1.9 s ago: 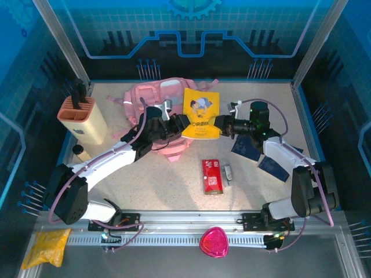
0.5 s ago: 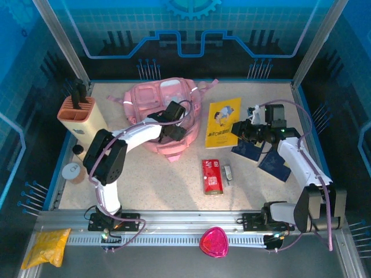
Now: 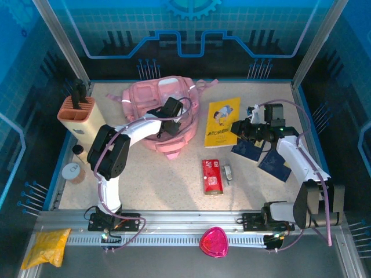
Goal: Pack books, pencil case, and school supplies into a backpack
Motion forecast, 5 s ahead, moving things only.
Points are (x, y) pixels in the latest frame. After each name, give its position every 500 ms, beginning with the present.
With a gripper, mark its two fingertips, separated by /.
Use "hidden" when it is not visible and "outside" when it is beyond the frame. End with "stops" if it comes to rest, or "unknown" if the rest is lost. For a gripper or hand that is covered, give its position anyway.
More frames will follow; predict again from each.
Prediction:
yellow book: (222, 123) (223, 125) (209, 128) (187, 126) (177, 125) (177, 123) (176, 122) (175, 118) hidden hidden hidden
pink backpack: (162, 115) (162, 118) (168, 122) (169, 122) (169, 122) (169, 122) (169, 122) (168, 122) (166, 122) stops
robot's left gripper: (169, 122)/(171, 123) (169, 116)/(170, 117) (169, 99)/(169, 100) (169, 98)/(170, 98) (171, 98)/(171, 98) (171, 100)/(172, 100) (172, 100)/(172, 100) (170, 100)/(170, 100) (170, 115)/(172, 115) (192, 125)/(205, 127) (217, 136)/(227, 136)
robot's right gripper: (229, 128)/(231, 130) (229, 130)/(231, 131) (217, 133)/(218, 134) (192, 130)/(194, 131) (179, 122)/(183, 124) (189, 130)/(197, 131) (187, 137)/(189, 137) (187, 131)/(191, 131) (206, 134)/(218, 134) (229, 139)/(243, 145) (245, 143)/(256, 152)

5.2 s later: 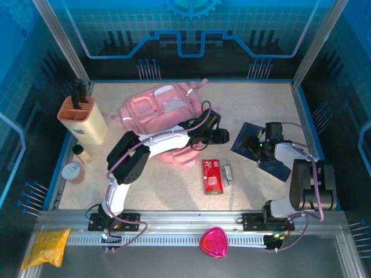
dark blue book: (250, 142) (244, 138) (243, 139) (243, 138) (238, 137) (232, 137) (230, 137) (228, 137) stops
robot's left gripper: (218, 137)/(227, 136) (215, 133)/(223, 132) (220, 131)/(227, 129) (226, 134)/(233, 133) (221, 141)/(227, 141) (216, 142)/(222, 142) (219, 139)/(225, 138) (218, 139)/(224, 138) (218, 138)/(223, 138) (218, 138)/(223, 137) (211, 133)/(219, 131)
robot's right gripper: (244, 145)/(254, 154) (234, 142)/(243, 149) (237, 153)/(246, 159) (241, 142)/(252, 151) (240, 136)/(250, 145) (240, 135)/(250, 142) (236, 139)/(246, 145) (235, 140)/(241, 144) (236, 141)/(241, 144) (239, 142)/(239, 142) (238, 139)/(238, 139)

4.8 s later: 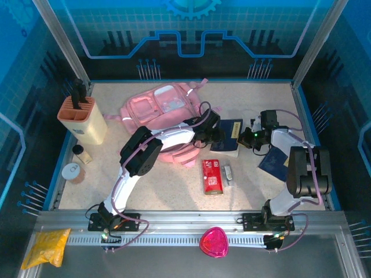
dark blue book: (227, 136) (225, 135) (224, 133) (223, 139) (223, 143) (224, 144) (221, 141) (219, 133) (218, 115) stops
robot's left gripper: (216, 137)/(223, 136) (201, 131)/(212, 126) (205, 134)/(216, 124) (210, 134)/(218, 123) (212, 136)/(217, 130) (217, 139)/(221, 136) (217, 147)/(220, 146) (219, 141)/(221, 141) (219, 119)/(220, 119) (218, 118)/(219, 117) (207, 122)/(215, 116)
robot's right gripper: (239, 141)/(239, 141) (236, 134)/(236, 134) (233, 128)/(233, 128) (232, 134)/(232, 134) (233, 143)/(233, 143) (233, 148)/(233, 148) (233, 150)/(233, 150) (231, 142)/(236, 149) (224, 125)/(227, 135) (224, 119)/(224, 122) (224, 121)/(224, 122)

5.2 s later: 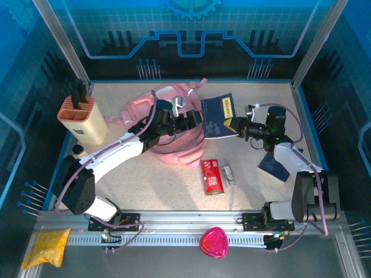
dark blue book: (220, 116) (222, 123) (223, 125) (218, 129) (196, 132) (180, 121) (177, 119) (175, 118) (174, 116) hidden hidden
robot's left gripper: (191, 120)/(202, 116) (171, 129)/(184, 133) (180, 128)/(184, 131) (175, 115)/(175, 115) (167, 101)/(168, 102) (167, 99)/(168, 99) (167, 100)/(167, 101) (168, 101)/(168, 102) (167, 105)/(167, 105) (165, 115)/(176, 119) (196, 133)/(207, 135)
robot's right gripper: (225, 123)/(225, 124) (227, 129)/(228, 130) (228, 130)/(229, 131) (228, 134)/(229, 135) (197, 136)/(198, 137) (182, 121)/(185, 124) (192, 127)/(198, 129) (183, 126)/(185, 127) (193, 126)/(201, 127) (225, 128)/(240, 134) (258, 138)/(273, 153)

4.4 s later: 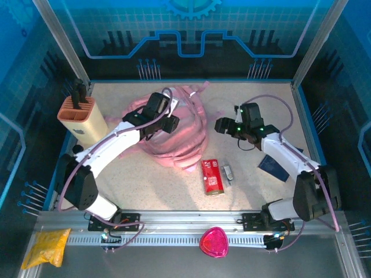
dark blue book: (281, 160) (281, 160) (281, 160) (261, 153) (243, 148) (237, 149) (237, 149) (237, 149) (235, 147) stops
robot's left gripper: (165, 115)/(174, 119) (189, 129)/(200, 131) (204, 141)/(217, 142) (203, 140)/(217, 141) (199, 139)/(214, 139) (211, 143)/(224, 142) (226, 148)/(232, 147) (227, 151)/(232, 151) (226, 151)/(230, 150) stops
robot's right gripper: (218, 124)/(232, 129) (252, 138)/(268, 151) (263, 144)/(275, 160) (252, 139)/(264, 154) (219, 137)/(232, 150) (242, 143)/(254, 156) (242, 156)/(249, 164) (240, 157)/(248, 164) (241, 155)/(247, 159) (245, 156)/(246, 157) (245, 154)/(245, 154)

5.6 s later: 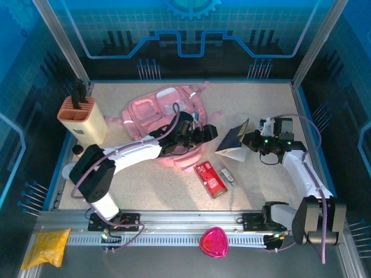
dark blue book: (234, 141) (214, 126) (203, 124) (202, 122) (203, 123) (205, 121) (207, 117) (208, 119) (216, 122) (227, 124) (234, 125)
robot's left gripper: (202, 137)/(216, 131) (190, 133)/(200, 120) (196, 126)/(200, 117) (197, 125)/(200, 117) (198, 127)/(203, 118) (200, 125)/(201, 124) (205, 117)/(206, 116) (201, 121)/(202, 120) (187, 124)/(197, 123) (193, 138)/(202, 142) (196, 140)/(197, 140)
robot's right gripper: (242, 140)/(242, 140) (226, 126)/(226, 126) (218, 129)/(218, 129) (219, 132)/(219, 132) (222, 129)/(222, 129) (221, 127)/(225, 130) (213, 123)/(217, 130) (215, 126)/(215, 127) (229, 127)/(229, 128) (240, 132)/(241, 132) (242, 131)/(242, 132)

